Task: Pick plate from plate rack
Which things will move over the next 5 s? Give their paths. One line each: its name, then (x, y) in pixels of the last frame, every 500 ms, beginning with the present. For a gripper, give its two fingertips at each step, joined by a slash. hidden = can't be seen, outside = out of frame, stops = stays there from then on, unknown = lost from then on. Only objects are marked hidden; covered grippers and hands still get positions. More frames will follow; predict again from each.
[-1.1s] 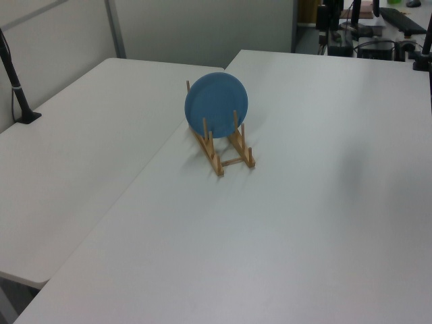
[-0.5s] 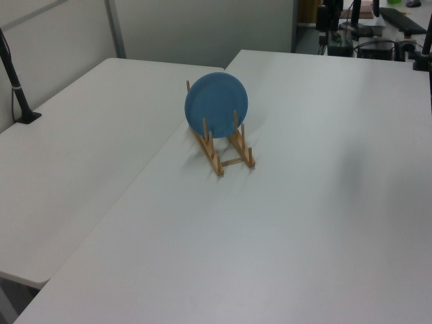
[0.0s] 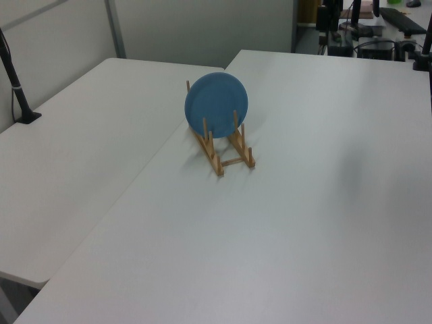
blue plate: (216, 105) (216, 105) (216, 105) (216, 105) (216, 105) (216, 105) (217, 105) (219, 103) (219, 89) (224, 74) (234, 79)
gripper: (333, 32)/(323, 45) (323, 31)/(313, 44) (296, 32)/(285, 46) (270, 36)/(259, 49) (248, 64)/(239, 80) (243, 75)/(239, 83) (241, 80)/(238, 86) (239, 81)/(239, 82) (239, 66)/(239, 68) (243, 41)/(243, 42) (255, 57)/(254, 58)

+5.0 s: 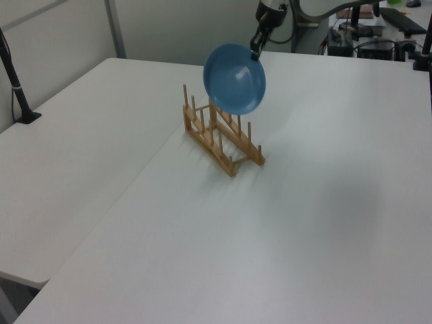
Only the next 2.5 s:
blue plate: (234, 79) (290, 113) (327, 156) (336, 181) stops
gripper: (255, 58)/(255, 59) (293, 87)/(293, 88) (314, 134)/(315, 134) (320, 159)/(321, 160) (310, 150)/(316, 157) (304, 101)/(306, 117)

